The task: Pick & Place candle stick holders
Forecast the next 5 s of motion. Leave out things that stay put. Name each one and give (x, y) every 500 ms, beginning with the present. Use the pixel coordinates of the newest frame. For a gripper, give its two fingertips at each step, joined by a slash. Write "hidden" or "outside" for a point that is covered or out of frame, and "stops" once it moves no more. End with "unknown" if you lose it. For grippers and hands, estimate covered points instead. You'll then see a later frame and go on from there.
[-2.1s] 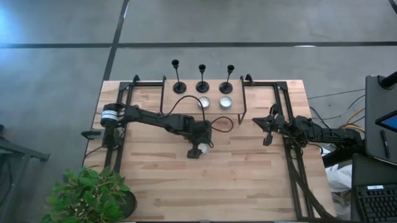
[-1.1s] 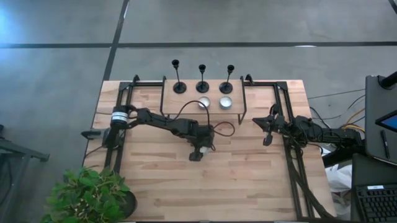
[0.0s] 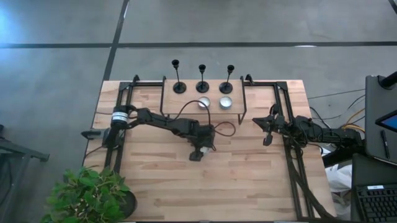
white tealight candle: (203, 148) (204, 146) (201, 139) (191, 123) (182, 110) (178, 104) (178, 103) stops
robot's left gripper: (208, 145)/(205, 155) (208, 142)/(206, 153) (206, 136)/(204, 148) (191, 118)/(194, 129) (181, 107)/(189, 114) (179, 102)/(187, 109) (178, 100)/(187, 107) (177, 97)/(186, 103) (178, 98)/(187, 104) stops

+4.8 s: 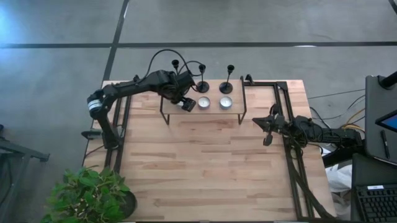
robot's left gripper: (179, 99)/(188, 105) (179, 99)/(188, 105) (177, 99)/(186, 106) (177, 100)/(186, 107) (177, 101)/(187, 109) (175, 99)/(185, 107) (173, 95)/(183, 103) (177, 86)/(187, 92) (176, 105)/(174, 123) (158, 116)/(156, 132) (158, 121)/(156, 137)

